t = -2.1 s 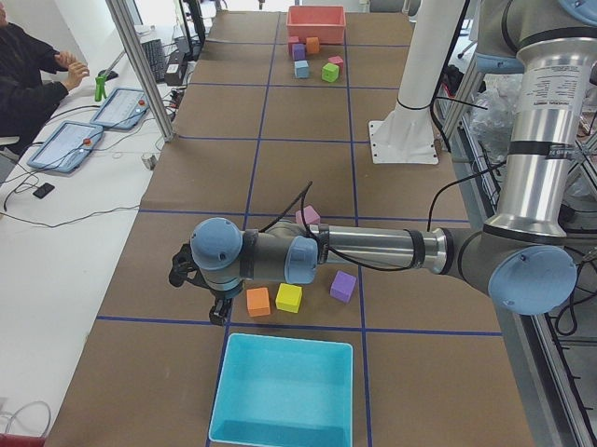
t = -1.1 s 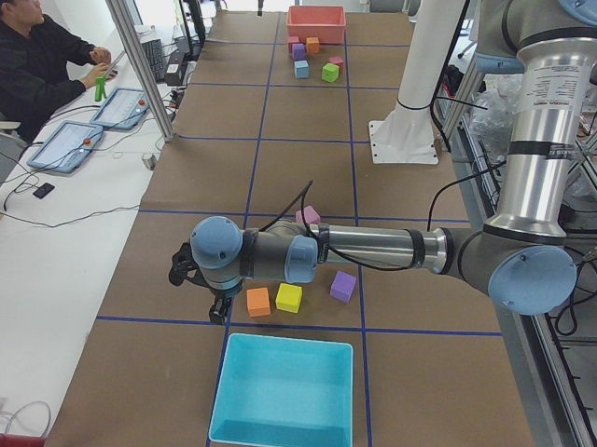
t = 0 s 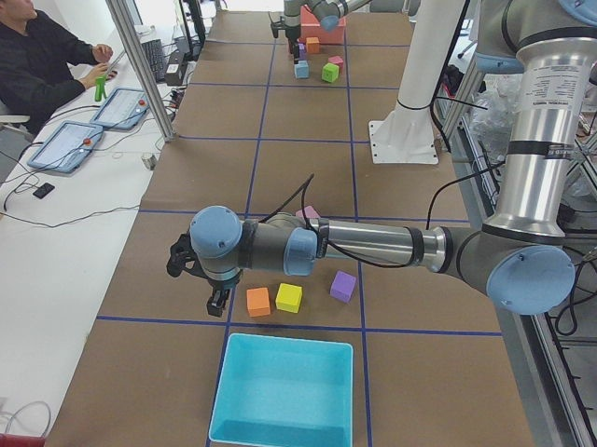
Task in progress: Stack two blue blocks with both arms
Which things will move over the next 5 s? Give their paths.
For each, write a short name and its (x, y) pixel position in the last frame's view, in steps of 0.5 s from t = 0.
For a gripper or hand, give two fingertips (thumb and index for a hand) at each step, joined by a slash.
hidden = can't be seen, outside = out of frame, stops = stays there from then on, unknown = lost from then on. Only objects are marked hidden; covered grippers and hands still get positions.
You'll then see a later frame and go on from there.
light blue block: (301, 69) (301, 69) (301, 69) (301, 70) (300, 71) (296, 75) (294, 82) (293, 93) (297, 107) (301, 118) (303, 124)
hand on the right: (105, 52)/(111, 56) (129, 48)/(136, 51) (148, 45)/(157, 46) (122, 54)/(129, 56) (106, 59)/(113, 62) stops
robot's left gripper: (221, 307)/(234, 272) (222, 307)/(234, 272) (222, 307)/(234, 272) (222, 307)/(235, 273) (222, 307)/(234, 273) (220, 296)/(231, 262) (226, 274)/(235, 245) (240, 255)/(244, 229) (255, 245)/(258, 221) (268, 245)/(270, 222) (274, 246)/(278, 223)
robot's right gripper: (293, 62)/(290, 53) (296, 68)/(292, 59) (297, 69)/(292, 60) (299, 71)/(294, 62) (299, 71)/(295, 65) (296, 73)/(293, 68) (286, 81)/(284, 76) (288, 95)/(287, 89) (292, 110)/(291, 104) (295, 123)/(295, 116) (298, 128)/(298, 120)

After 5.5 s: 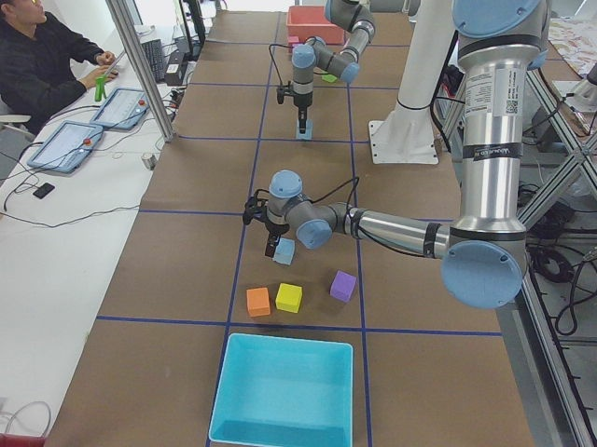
light blue block: (284, 250) (284, 250) (284, 250) (284, 250) (284, 250) (284, 250) (283, 250) (283, 250) (281, 240) (273, 203) (278, 171)
robot's left gripper: (269, 256)/(277, 234) (268, 257)/(277, 236) (269, 257)/(277, 236) (270, 259)/(278, 237) (272, 259)/(279, 237) (275, 260)/(282, 239) (274, 261)/(280, 242) (274, 260)/(280, 244) (274, 254)/(279, 242) (265, 213)/(270, 201) (263, 171)/(266, 161)
robot's right gripper: (298, 132)/(298, 124) (297, 133)/(297, 125) (296, 134)/(297, 121) (289, 128)/(289, 115) (263, 98)/(264, 87) (246, 53)/(247, 44) (241, 21)/(240, 12) (240, 4)/outside outside outside outside

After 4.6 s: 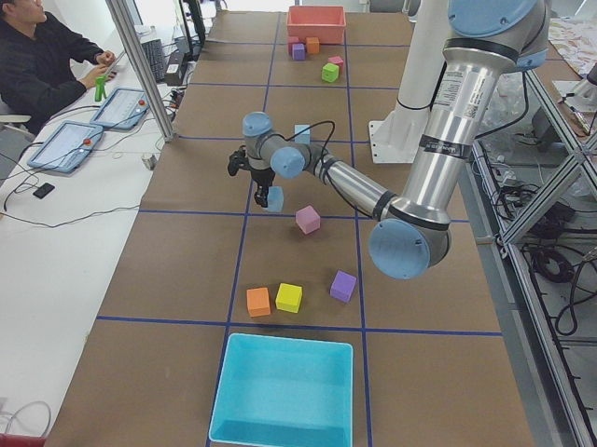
light blue block: (272, 199) (279, 168) (285, 137) (292, 120) (298, 117) (299, 119) stops
robot's left gripper: (265, 207)/(269, 196) (263, 167)/(266, 156) (277, 135)/(278, 126) (288, 127)/(288, 118) (293, 126)/(293, 117) (294, 128)/(294, 120) (294, 130)/(294, 121) (294, 130)/(295, 121) (295, 133)/(296, 120) (296, 124)/(296, 110) (272, 114)/(275, 98)

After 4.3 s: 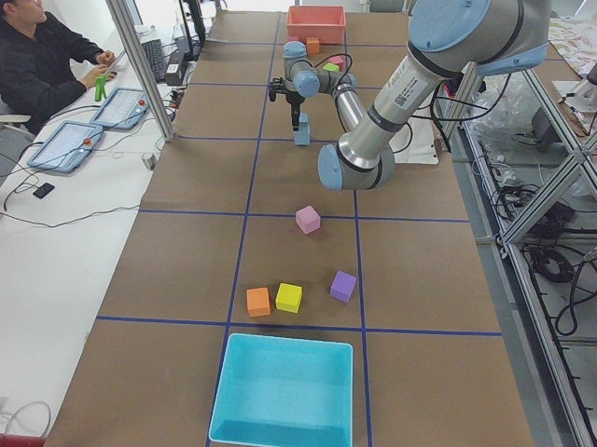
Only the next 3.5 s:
hand on the right: (106, 58)/(112, 61) (106, 58)/(112, 62) (106, 59)/(112, 62) (106, 59)/(112, 62) (106, 59)/(112, 62) (111, 59)/(117, 64) (118, 59)/(124, 65) (125, 59)/(132, 67)
robot's left gripper: (296, 130)/(296, 116) (289, 114)/(290, 99) (236, 135)/(244, 117) (190, 216)/(207, 191) (196, 282)/(215, 251) (204, 322)/(222, 288) (210, 331)/(227, 296) (210, 331)/(227, 297)

